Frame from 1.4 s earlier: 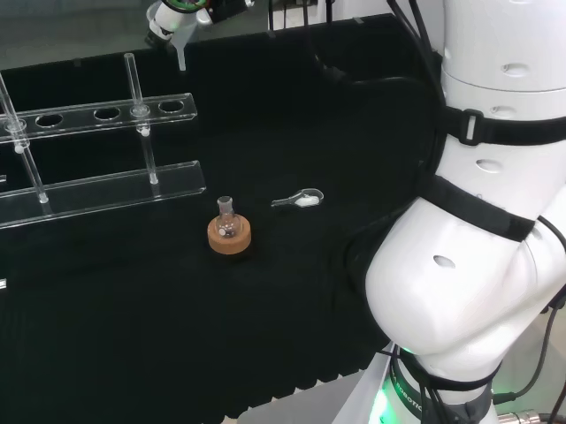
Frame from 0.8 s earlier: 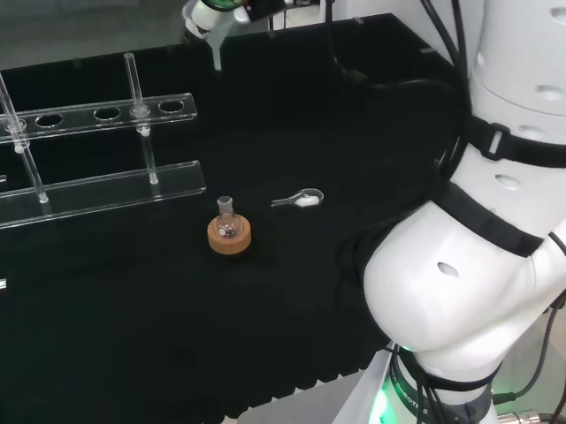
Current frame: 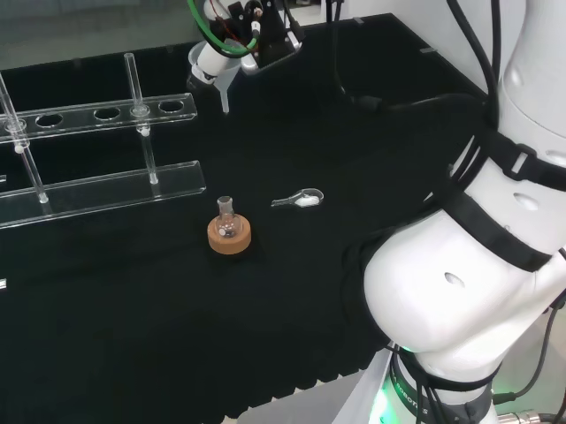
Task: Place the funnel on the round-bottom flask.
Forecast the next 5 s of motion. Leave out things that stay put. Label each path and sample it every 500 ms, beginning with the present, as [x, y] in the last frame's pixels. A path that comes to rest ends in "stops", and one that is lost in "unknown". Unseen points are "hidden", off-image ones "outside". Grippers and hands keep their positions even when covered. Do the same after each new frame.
translucent plastic funnel: [219, 72] [207, 106] [201, 131] [207, 140] [214, 147] [222, 153] [221, 158] [220, 162] [220, 170] [220, 181] [218, 189]
robot's hand: [221, 67] [215, 99] [200, 129] [207, 136] [210, 139] [225, 152] [218, 153] [222, 162] [222, 172] [220, 182] [217, 188]

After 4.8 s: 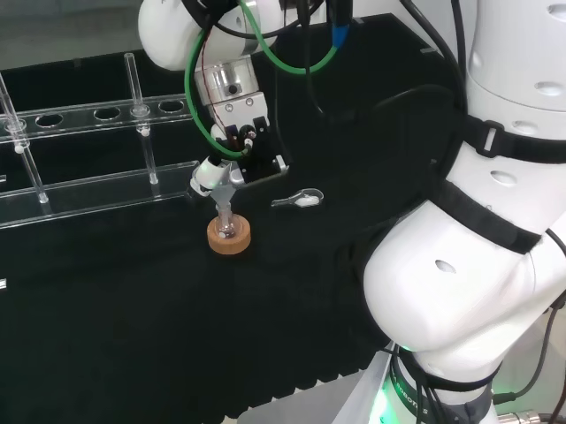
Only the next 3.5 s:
robot's hand: [220, 186] [219, 189] [222, 190] [220, 191] [223, 190] [224, 192] [218, 185] [203, 162]

